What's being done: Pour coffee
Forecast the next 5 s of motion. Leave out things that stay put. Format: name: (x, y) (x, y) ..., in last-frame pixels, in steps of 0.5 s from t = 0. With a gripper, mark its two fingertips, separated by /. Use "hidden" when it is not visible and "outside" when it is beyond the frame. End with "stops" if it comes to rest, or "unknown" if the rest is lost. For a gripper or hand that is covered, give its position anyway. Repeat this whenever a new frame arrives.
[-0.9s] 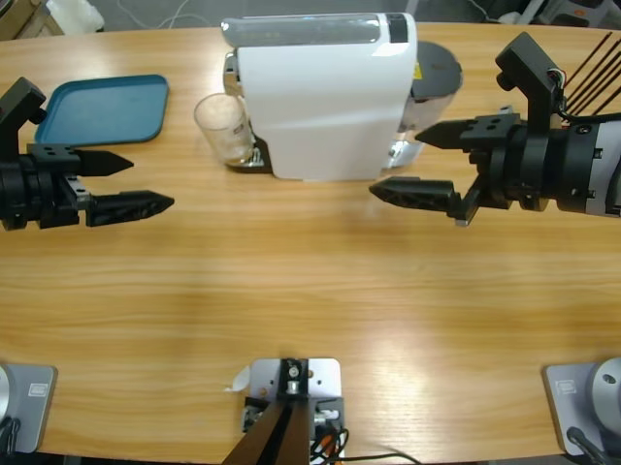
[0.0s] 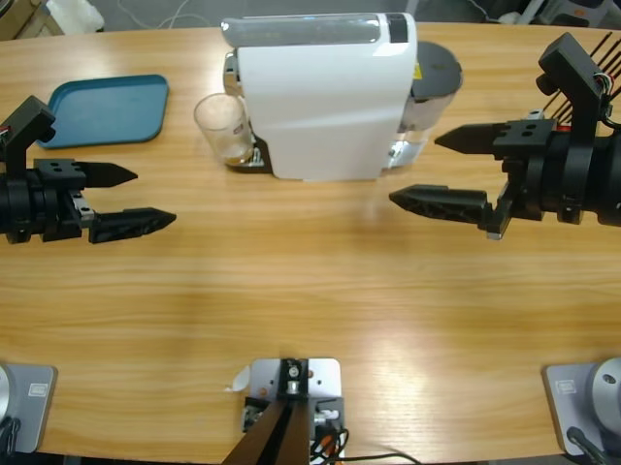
robot's left gripper: (125, 177)/(160, 218) (129, 186)/(164, 229) (113, 159)/(153, 193) (58, 73)/(106, 91) (49, 70)/(96, 94) (53, 75)/(99, 101) (58, 84)/(104, 111) (70, 94)/(114, 127) (148, 112)/(180, 156) (188, 94)/(217, 136) (201, 92)/(229, 130)
robot's right gripper: (408, 198)/(451, 145) (408, 201)/(450, 149) (412, 205)/(454, 152) (411, 204)/(453, 151) (409, 206)/(451, 153) (409, 206)/(451, 153) (407, 207)/(449, 155) (407, 207)/(449, 155) (390, 209)/(432, 161) (375, 208)/(415, 165) (367, 195)/(408, 154)

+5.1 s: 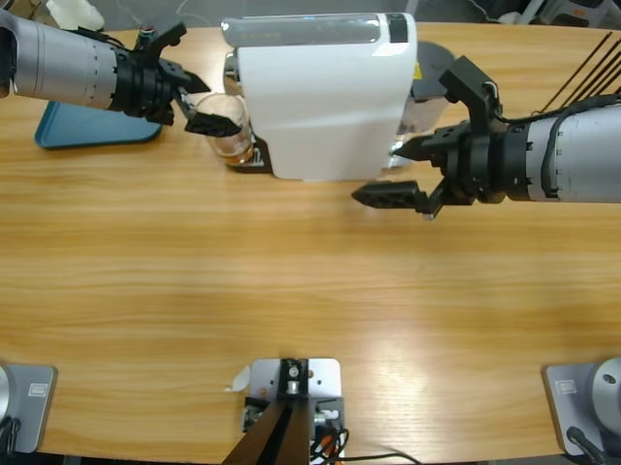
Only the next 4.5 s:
clear glass cup: (225, 129) (225, 129) (225, 129) (226, 129) (201, 117) (155, 101) (118, 96) (100, 94) stops
robot's left gripper: (203, 90)/(231, 128) (205, 91)/(233, 127) (209, 97)/(234, 131) (226, 117)/(226, 117) (226, 120)/(226, 120) (91, 50)/(91, 50) (97, 84)/(97, 84) (76, 90)/(122, 88) (18, 68)/(76, 71) (93, 211)/(131, 247)
robot's right gripper: (367, 195)/(407, 155) (364, 192)/(404, 153) (363, 192)/(403, 154) (362, 194)/(401, 157) (359, 190)/(398, 153) (358, 188)/(398, 151) (357, 186)/(397, 149) (357, 185)/(397, 148) (360, 169)/(401, 131) (422, 204)/(462, 158)

